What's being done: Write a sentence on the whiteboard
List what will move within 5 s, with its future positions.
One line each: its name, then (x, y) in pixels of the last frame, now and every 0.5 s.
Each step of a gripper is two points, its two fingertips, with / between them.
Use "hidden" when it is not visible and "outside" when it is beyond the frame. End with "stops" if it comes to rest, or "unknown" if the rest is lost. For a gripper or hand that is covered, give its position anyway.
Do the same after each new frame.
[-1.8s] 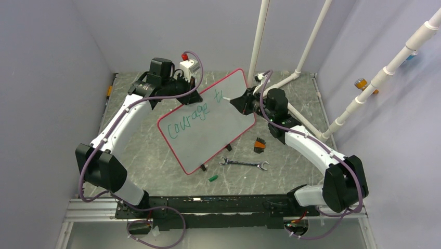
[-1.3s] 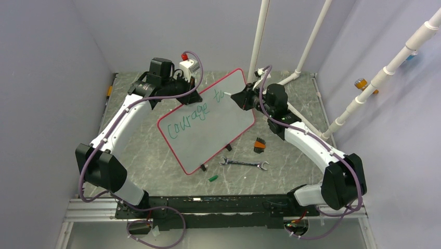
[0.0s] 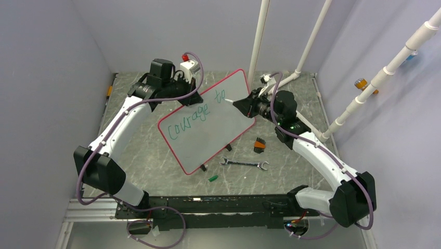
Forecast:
white marker pen: (231, 101) (218, 126) (204, 139) (197, 147) (193, 153) (195, 155) (197, 152) (195, 150) (193, 151) (196, 144) (198, 142)
robot's right gripper: (234, 103)/(235, 102) (221, 127)/(222, 126) (207, 140)/(208, 139) (197, 150)/(198, 148) (195, 152)/(196, 151) (198, 158)/(199, 157) (200, 150)/(202, 149) (196, 150)/(198, 149) (196, 152)/(197, 150) (199, 144)/(200, 143) (201, 143)/(202, 141)

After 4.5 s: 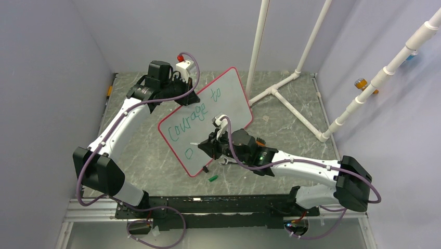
white marker pen: (196, 144) (198, 142) (199, 143) (203, 151) (204, 150) (201, 141) (203, 139) (209, 144) stops
robot's right gripper: (199, 145)/(200, 143) (201, 143)/(202, 141) (201, 143)/(202, 142) (206, 151)/(207, 150) (206, 150)/(208, 149) (203, 139)/(205, 138) (206, 138)/(208, 137) (211, 145)/(213, 144) stops

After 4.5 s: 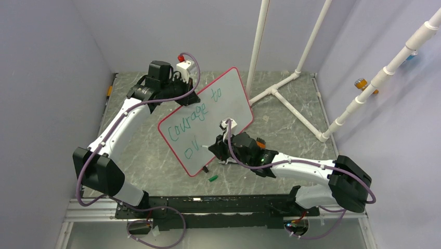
white marker pen: (207, 147) (208, 145) (208, 142) (207, 143) (206, 147) (210, 148) (216, 144) (215, 140) (214, 139) (215, 142) (216, 144)
robot's right gripper: (209, 147)/(211, 146) (210, 146)/(212, 145) (210, 141)/(212, 140) (209, 144)/(210, 143) (208, 147)/(209, 146) (211, 148)/(213, 147) (217, 144)/(219, 143) (217, 140)/(219, 139) (215, 139)/(217, 138) (217, 141)/(218, 141) (220, 146)/(221, 145)

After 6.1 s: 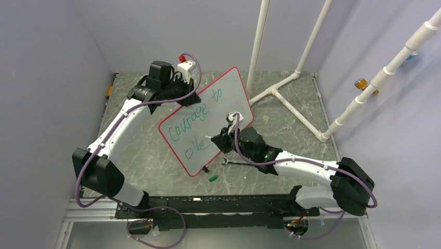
white marker pen: (210, 138) (212, 143) (213, 144) (211, 139) (211, 134) (216, 129) (216, 129) (216, 131) (219, 139) (222, 138) (221, 136)
robot's right gripper: (212, 138)/(214, 137) (215, 144)/(217, 143) (215, 144)/(217, 143) (213, 138)/(214, 137) (213, 135)/(215, 134) (220, 130)/(221, 129) (220, 130)/(222, 129) (217, 131)/(219, 130) (220, 144)/(221, 143) (224, 136)/(226, 135) (226, 131)/(228, 130)

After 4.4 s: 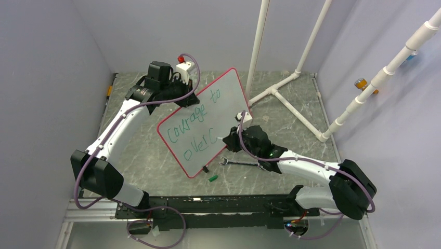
white marker pen: (223, 139) (221, 136) (220, 133) (221, 136) (223, 136) (222, 131) (222, 132) (225, 130) (228, 128) (228, 129) (226, 125)
robot's right gripper: (224, 138)/(225, 138) (225, 131)/(227, 131) (224, 132)/(226, 132) (223, 137)/(224, 136) (227, 139)/(228, 138) (224, 131)/(226, 130) (222, 135)/(224, 134) (230, 127)/(232, 127) stops

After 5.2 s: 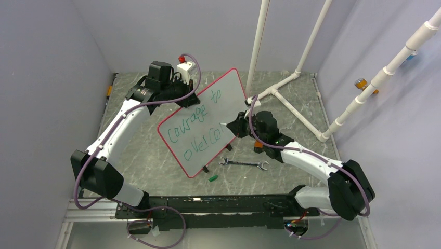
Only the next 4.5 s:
white marker pen: (225, 124) (227, 123) (230, 126) (230, 127) (229, 124) (229, 119) (231, 120) (233, 121) (235, 122) (238, 118)
robot's right gripper: (228, 125)/(229, 124) (229, 123)/(230, 123) (231, 127)/(233, 127) (232, 128)/(233, 128) (229, 121)/(231, 121) (229, 116)/(231, 115) (232, 113)/(234, 113) (234, 115)/(236, 115) (236, 119)/(238, 119) (242, 113)/(243, 113)

